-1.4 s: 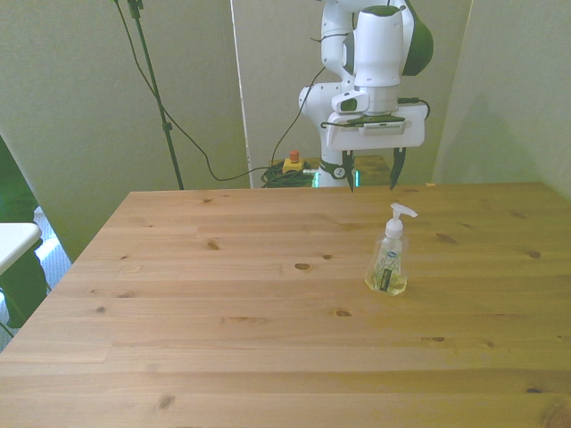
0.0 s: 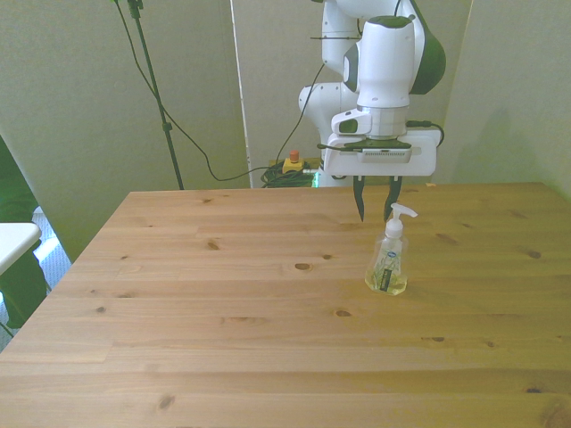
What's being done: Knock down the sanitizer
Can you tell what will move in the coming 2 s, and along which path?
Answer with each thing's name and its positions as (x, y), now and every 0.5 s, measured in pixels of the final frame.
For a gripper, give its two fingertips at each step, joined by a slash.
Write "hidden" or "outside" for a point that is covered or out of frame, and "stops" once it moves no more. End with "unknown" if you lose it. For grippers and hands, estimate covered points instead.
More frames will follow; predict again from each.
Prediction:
clear sanitizer pump bottle: (389, 258) (389, 258) (388, 260) (399, 303) (407, 334)
gripper: (361, 216)/(385, 217) (376, 231)/(380, 231) (385, 243)/(385, 243) (386, 273)/(386, 273) (381, 284)/(381, 284)

